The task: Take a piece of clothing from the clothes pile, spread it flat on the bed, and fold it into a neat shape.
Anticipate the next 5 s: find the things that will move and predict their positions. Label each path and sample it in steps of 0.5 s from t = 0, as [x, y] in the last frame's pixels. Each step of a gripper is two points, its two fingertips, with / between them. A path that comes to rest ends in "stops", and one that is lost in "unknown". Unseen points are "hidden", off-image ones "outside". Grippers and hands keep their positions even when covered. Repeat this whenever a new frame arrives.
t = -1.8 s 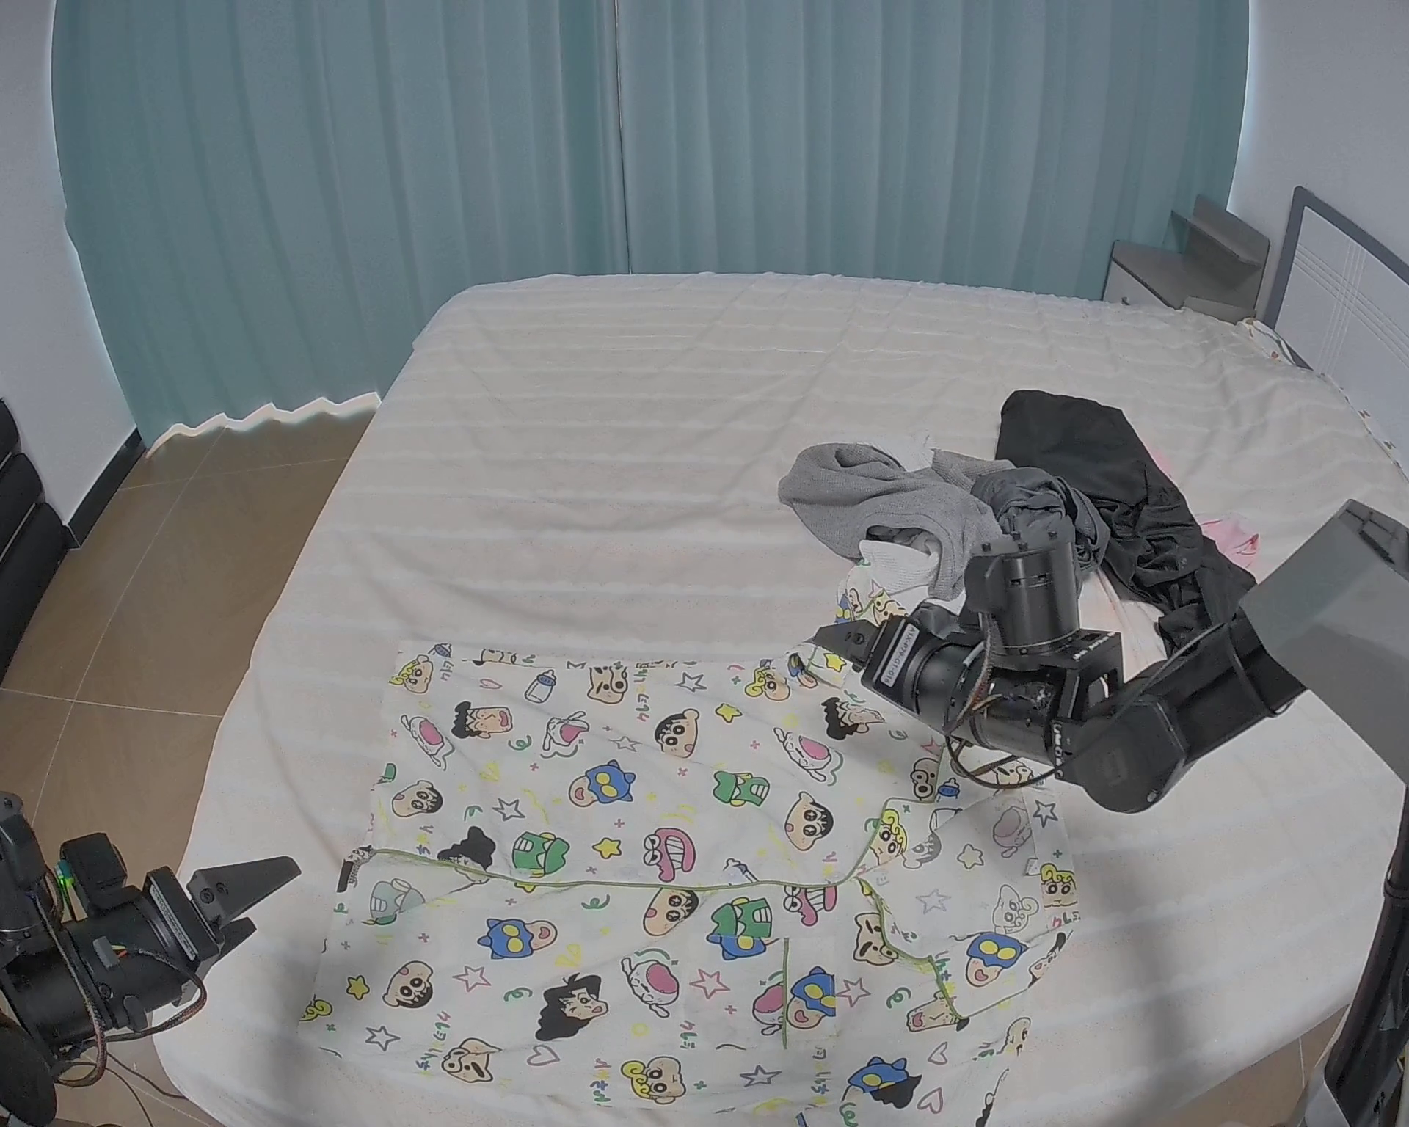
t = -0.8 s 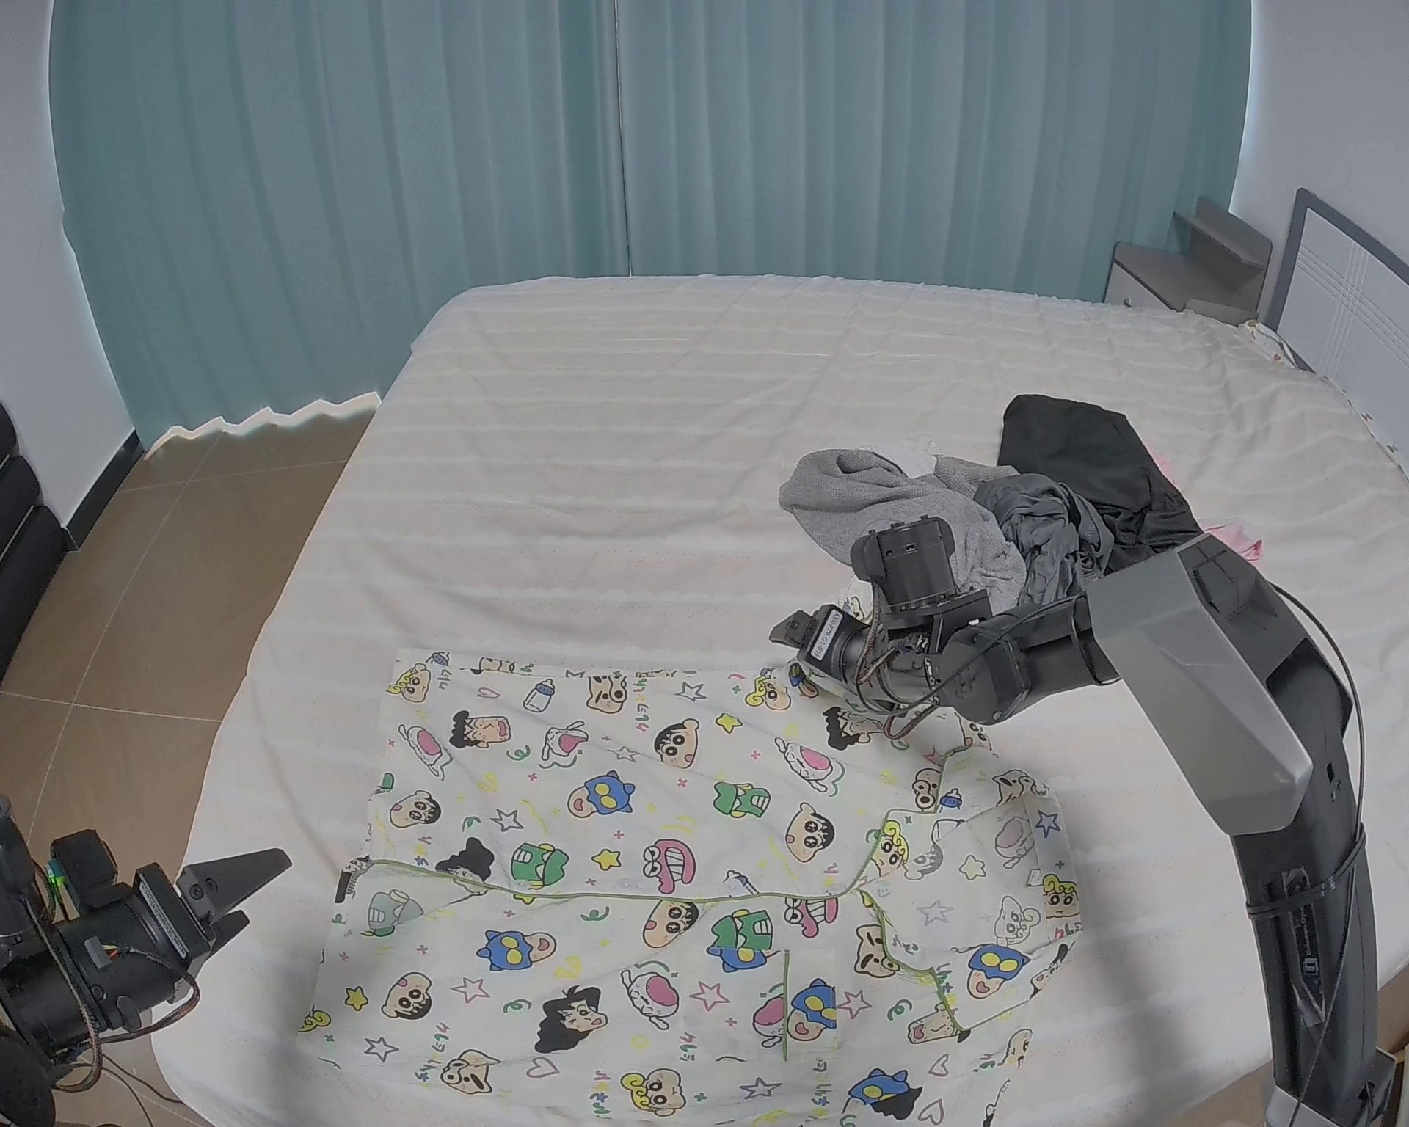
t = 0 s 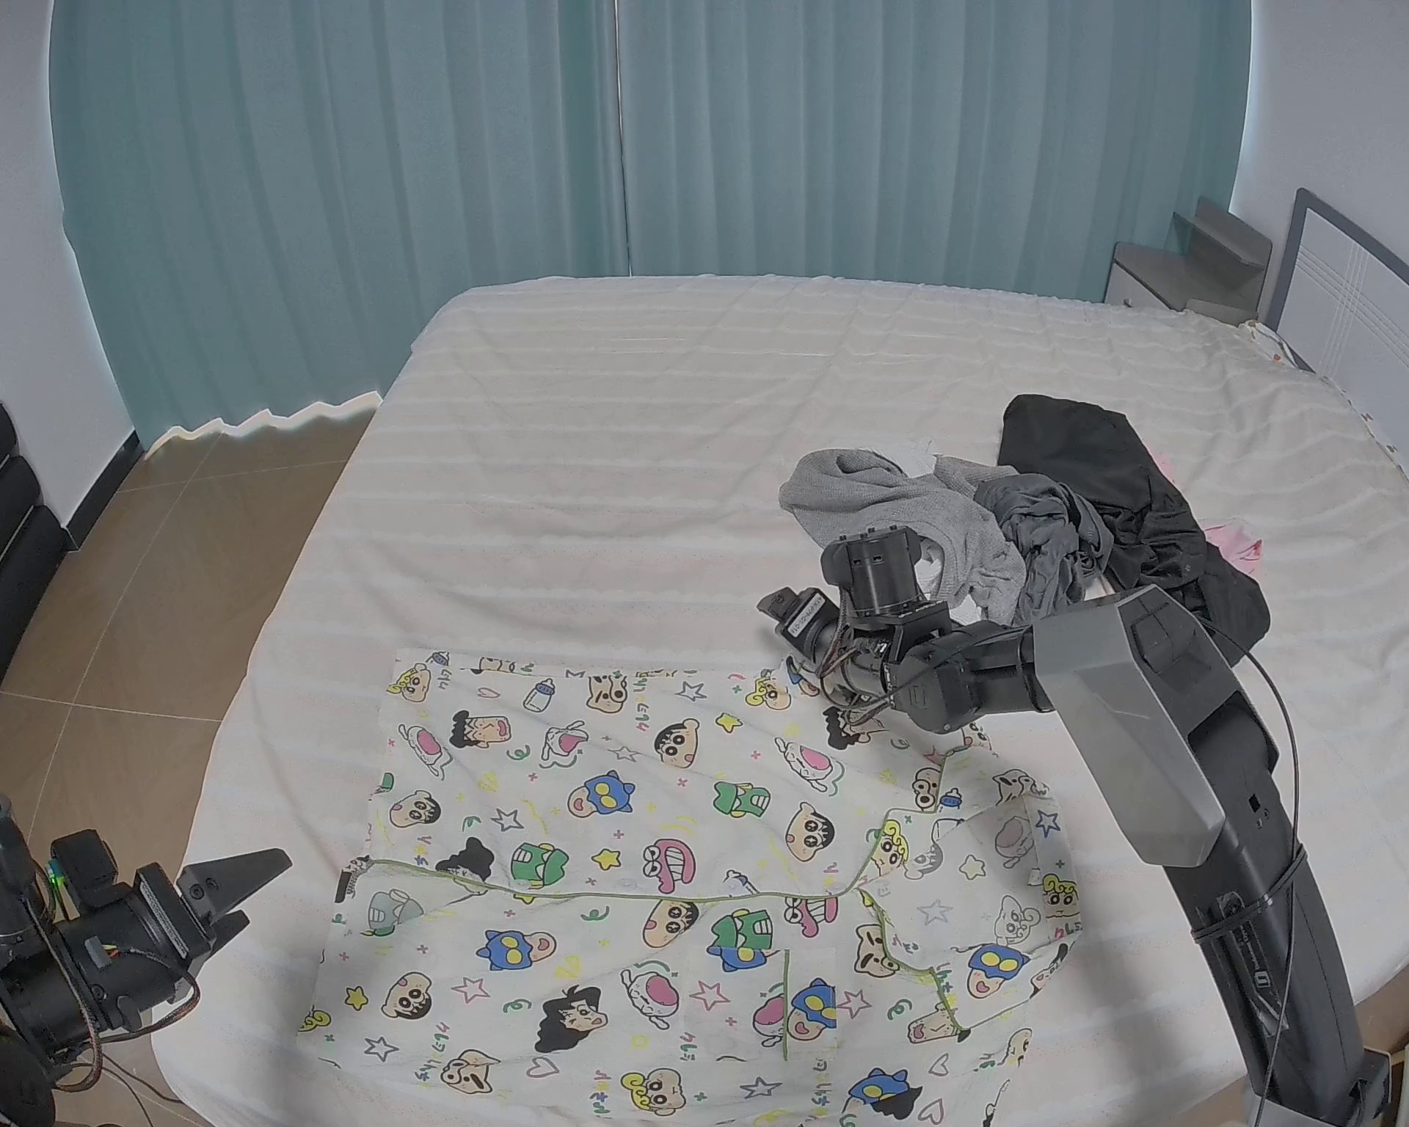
robot's left gripper: [243, 915]/[281, 858] [243, 915]/[280, 857] [243, 915]/[280, 857] [250, 897]/[290, 835] [282, 899]/[352, 862] [320, 928]/[397, 902] [345, 953]/[424, 925] [328, 956]/[411, 933] [345, 961]/[402, 946] [374, 953]/[378, 952] [422, 1028]/[426, 1028]
robot's right gripper: [769, 607]/[834, 669] [795, 481]/[853, 554] [816, 354]/[874, 439] [854, 488]/[924, 561] [958, 691]/[1030, 742] [1028, 779]/[1089, 816] [1029, 788]/[1090, 824] [1029, 797]/[1091, 832] stops

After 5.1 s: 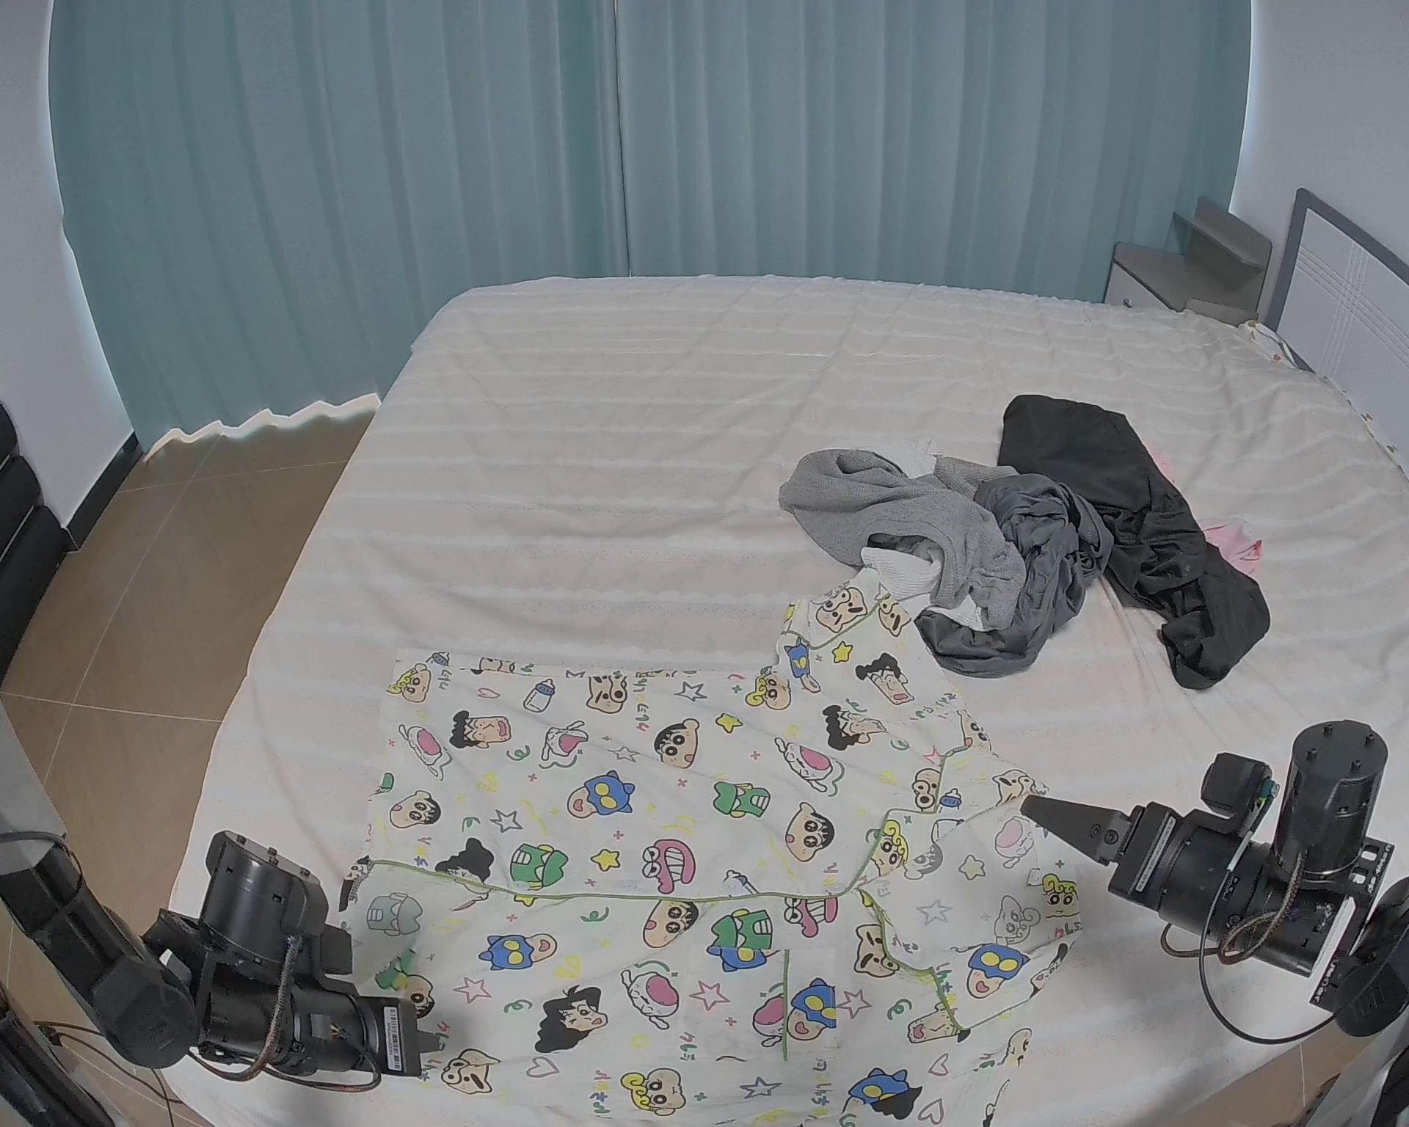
robot's left gripper: [430, 1039]/[434, 1040] [409, 1010]/[413, 1010] [302, 919]/[356, 886] [306, 939]/[376, 895] [343, 944]/[348, 941] [363, 960]/[367, 959] [406, 1043]/[411, 1043] [402, 1071]/[437, 1079] [377, 1056]/[490, 1073] [387, 1057]/[493, 1040] [379, 1050]/[487, 1035]

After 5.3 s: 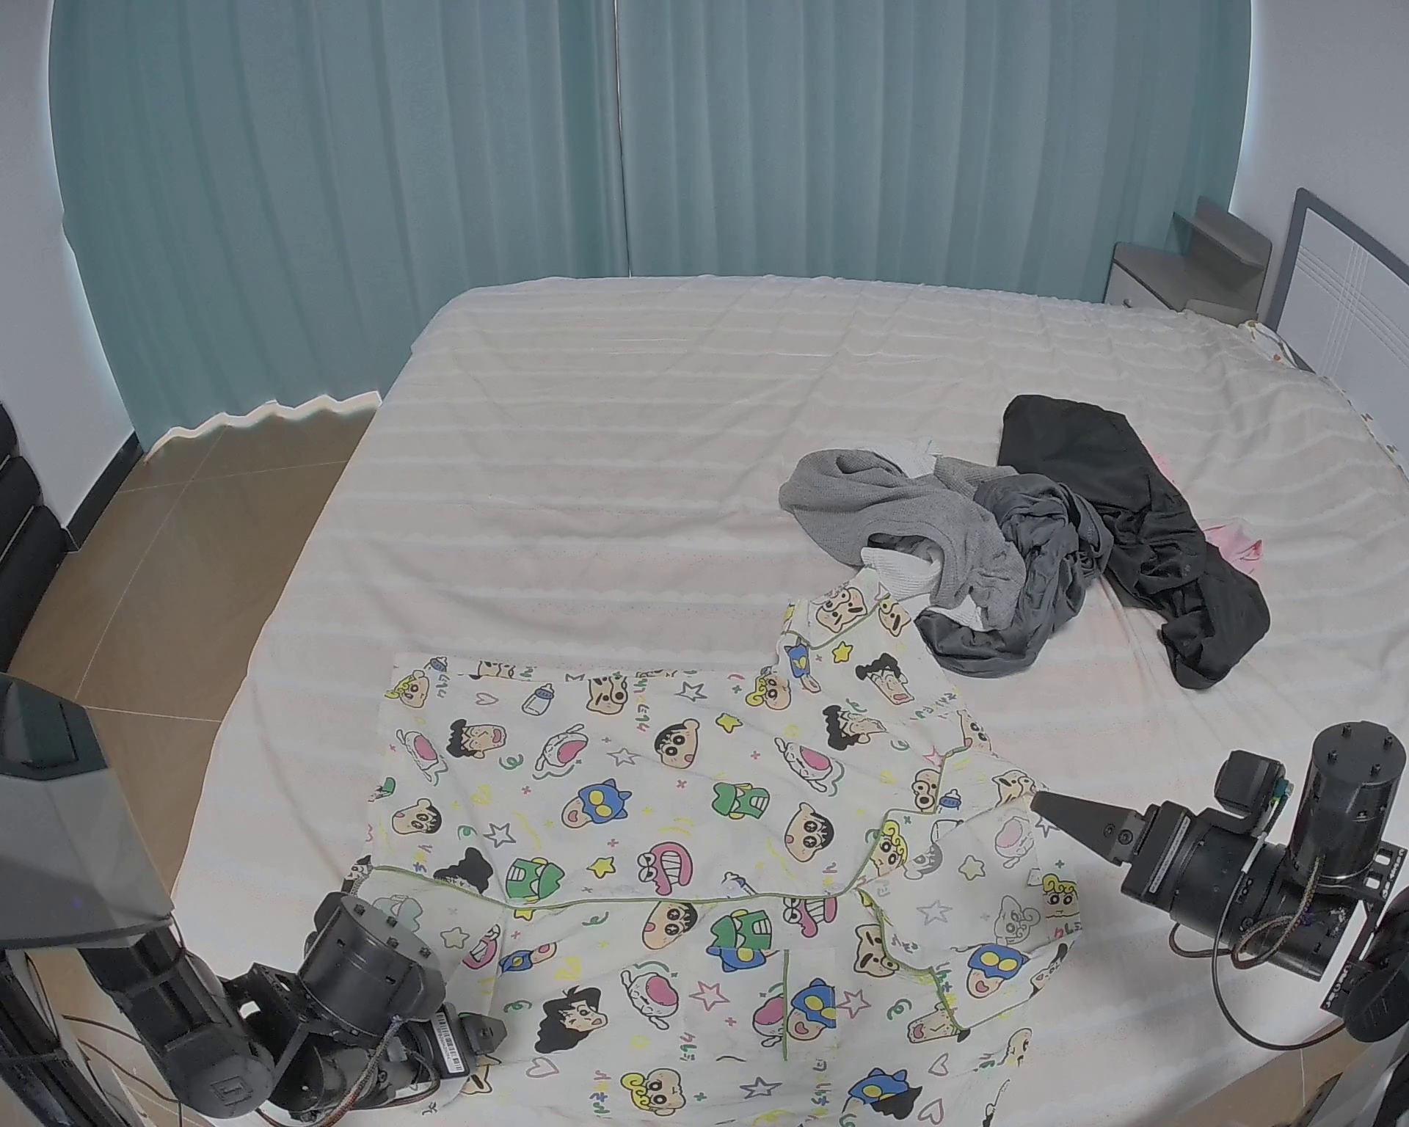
robot's left gripper: [386, 1045]/[495, 1028] [404, 1042]/[515, 1025] [395, 1044]/[506, 1028] [390, 1049]/[500, 1032] [391, 1049]/[501, 1031] [391, 1049]/[500, 1029] [391, 1050]/[499, 1027] [391, 1048]/[498, 1024] [435, 1035]/[440, 1034] [386, 965]/[391, 964] [343, 857]/[347, 855]

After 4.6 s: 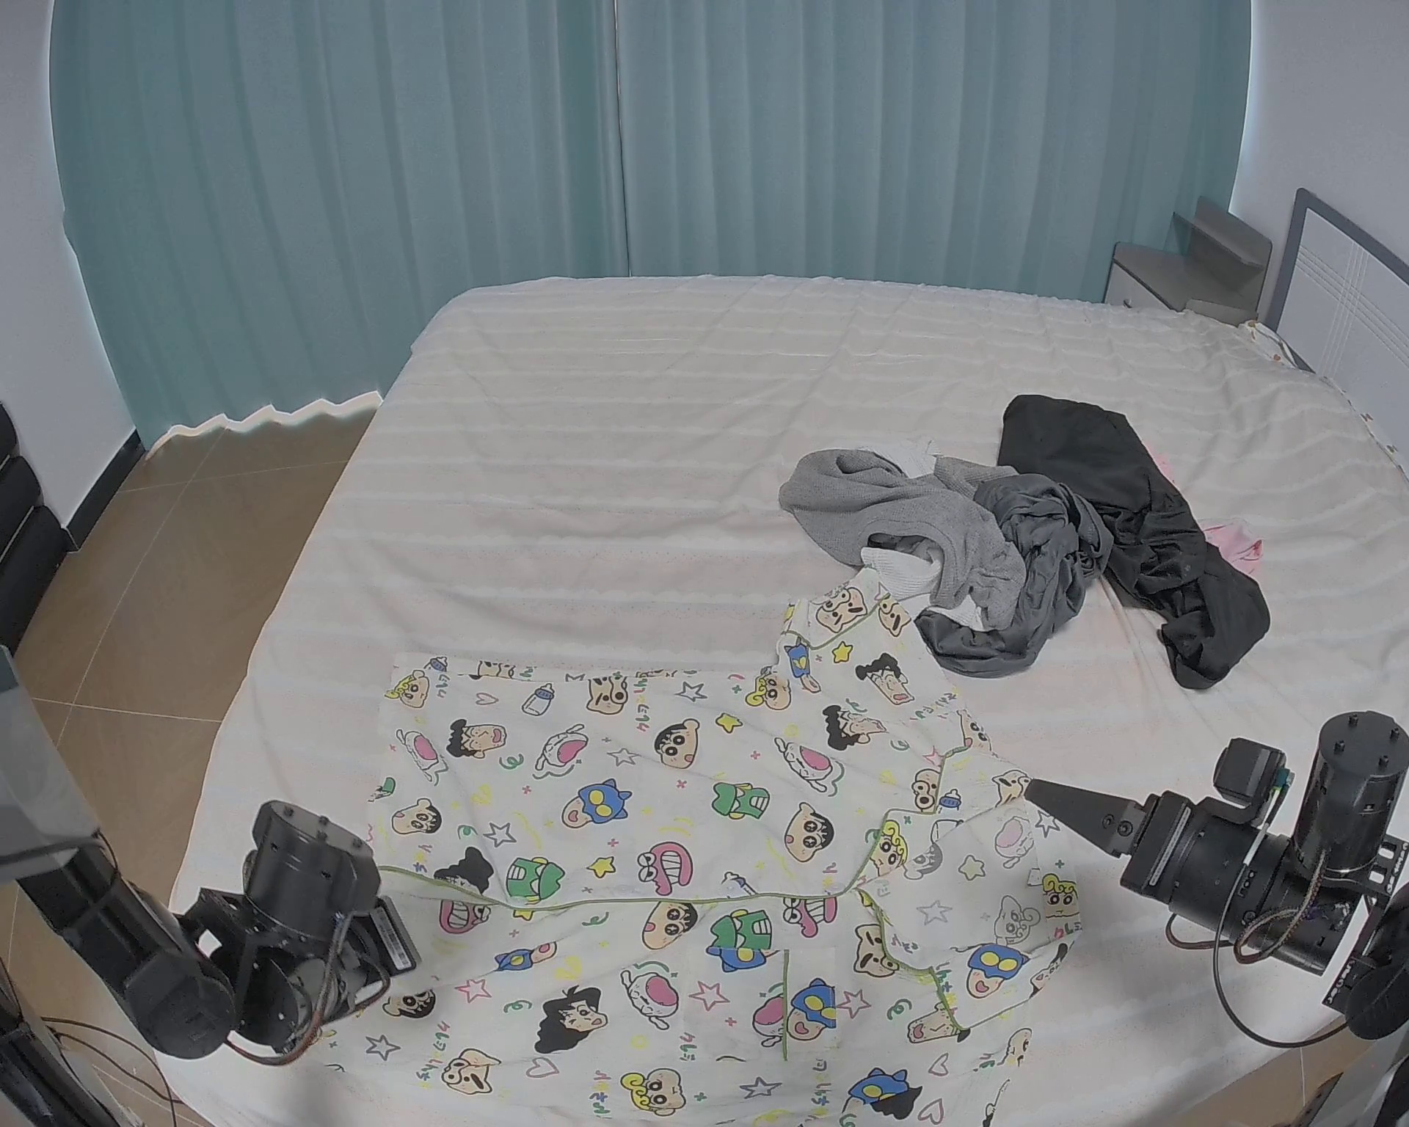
cartoon print pajama shirt: [711, 891] [709, 889] [709, 889] [709, 889] [709, 889] [709, 843] [709, 779] stops
robot's left gripper: [372, 935]/[377, 934] [340, 852]/[344, 850] [343, 859]/[347, 857] [308, 888]/[394, 843] [287, 919]/[373, 875] [280, 953]/[366, 913] [299, 973]/[378, 926] [304, 928]/[385, 882] [313, 891]/[398, 867] [327, 882]/[409, 862] [326, 886]/[407, 869]
robot's right gripper: [1034, 788]/[1092, 820] [1044, 783]/[1099, 814] [1051, 781]/[1105, 813] [1052, 789]/[1106, 820] [1054, 816]/[1110, 842] [1049, 829]/[1107, 854] [1043, 840]/[1103, 863] [1030, 854]/[1093, 874] [1024, 859]/[1089, 879] [1018, 866]/[1085, 884] [1011, 874]/[1081, 890]

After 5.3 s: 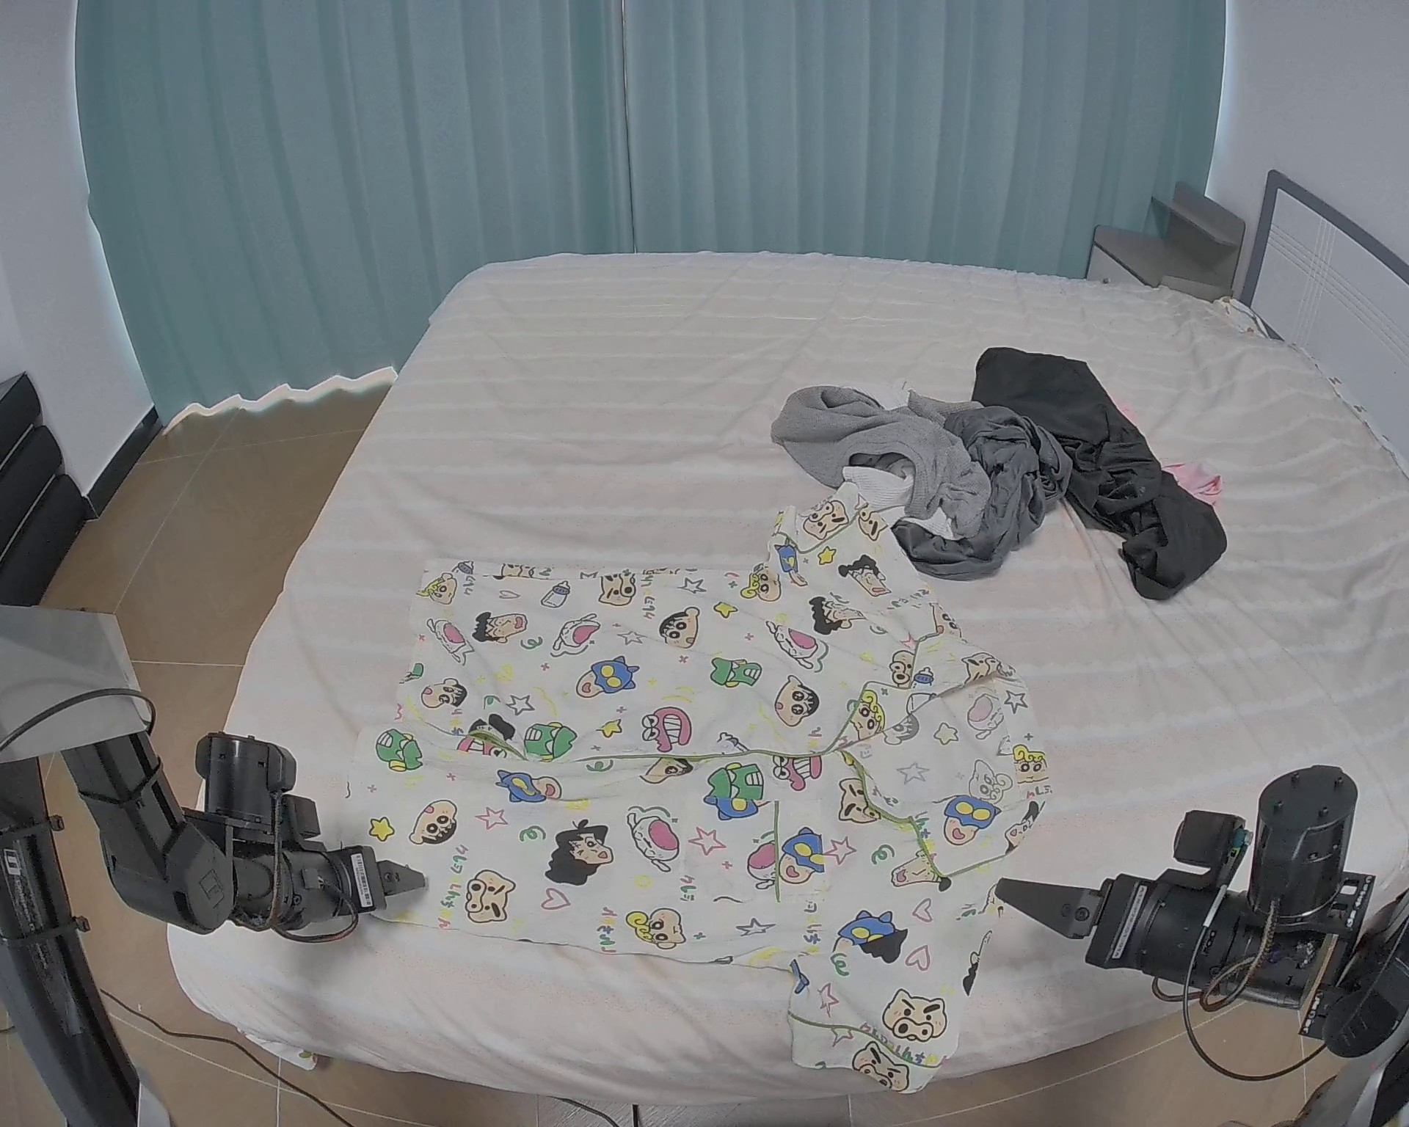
cartoon print pajama shirt: [709, 768] [709, 768] [707, 770] [705, 772] [704, 773] [702, 781] [700, 799] [697, 816] [695, 834] [695, 821] [697, 788]
robot's left gripper: [349, 894]/[421, 880] [373, 891]/[377, 890] [353, 896]/[357, 895] [345, 911]/[349, 910] [342, 914]/[346, 913] [341, 930]/[345, 930] [341, 958]/[345, 958] [342, 982]/[346, 982] [340, 1023]/[345, 1023] [340, 979]/[345, 979] [343, 831]/[347, 830]
robot's right gripper: [1004, 885]/[1077, 897] [944, 929]/[1031, 928] [896, 1002]/[988, 979] [859, 1031]/[952, 1002] [861, 1022]/[914, 1007] [916, 1035]/[921, 1034] [930, 1057]/[934, 1056] [946, 1080]/[950, 1078] [961, 1106]/[966, 1104] [950, 1037]/[954, 1035] [988, 886]/[992, 887]

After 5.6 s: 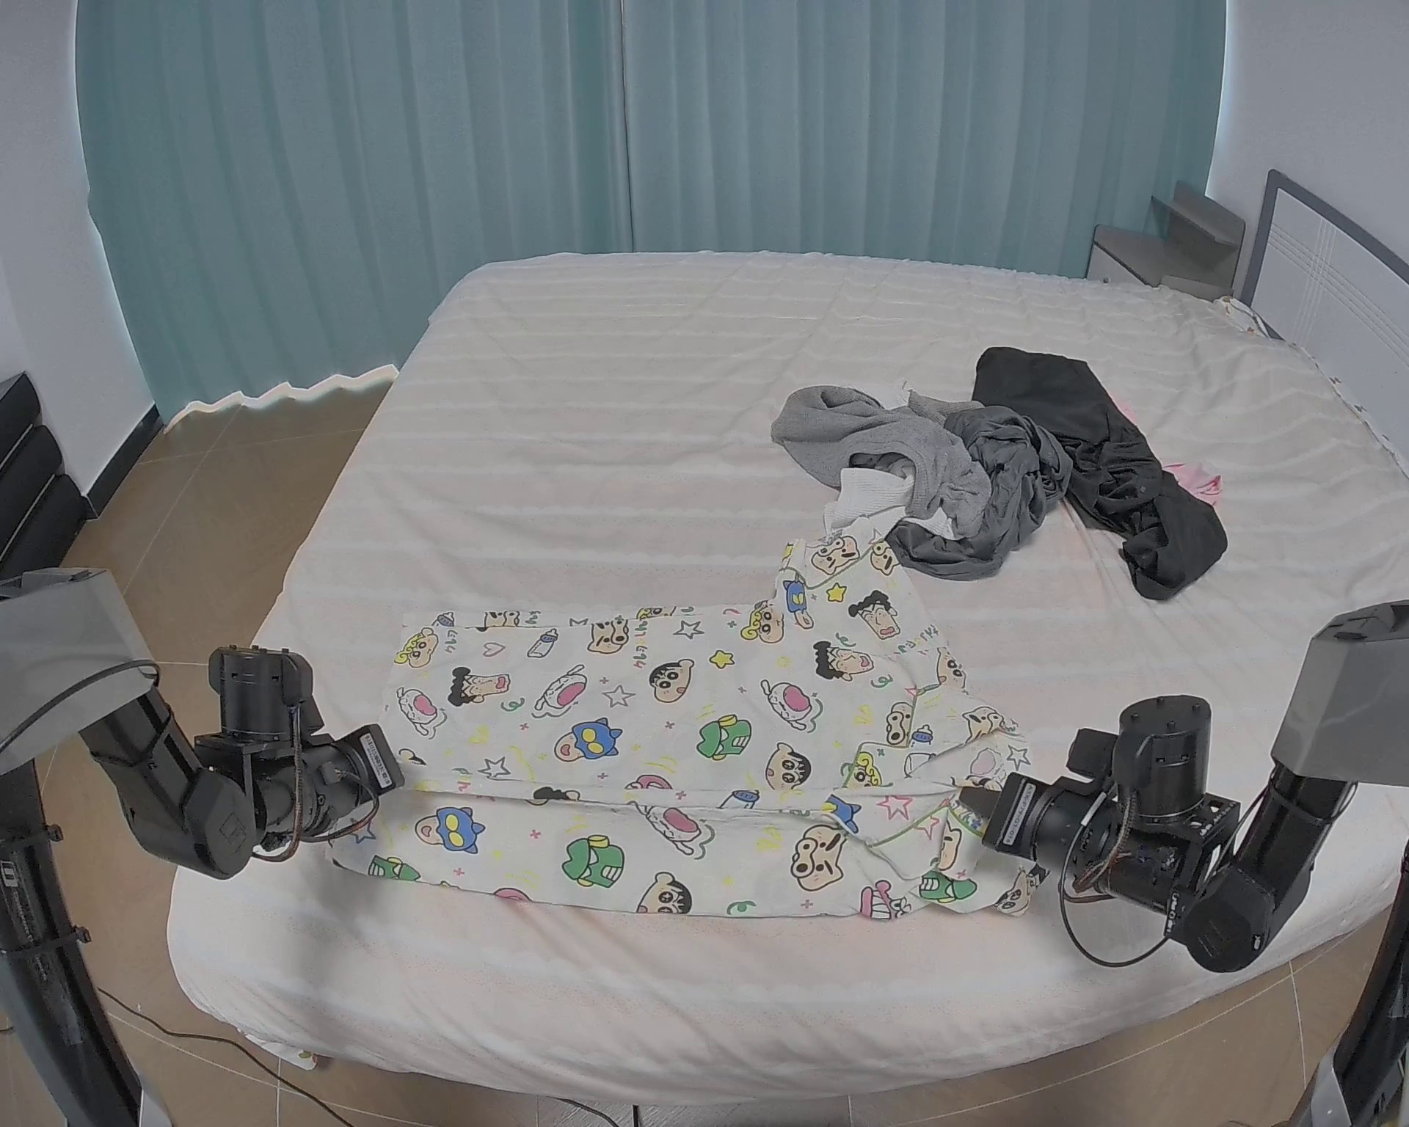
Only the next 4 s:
robot's left gripper: [386, 765]/[390, 763] [383, 764]/[433, 734] [346, 733]/[418, 679] [322, 779]/[380, 696] [304, 863]/[344, 767] [303, 876]/[341, 780] [308, 888]/[346, 793] stops
robot's right gripper: [966, 794]/[969, 795] [941, 769]/[990, 788] [972, 727]/[1039, 764] [958, 764]/[1019, 817] [935, 816]/[998, 874] [965, 866]/[1033, 882] [957, 849]/[1026, 858] [981, 860]/[989, 861] [1018, 836]/[1022, 836]

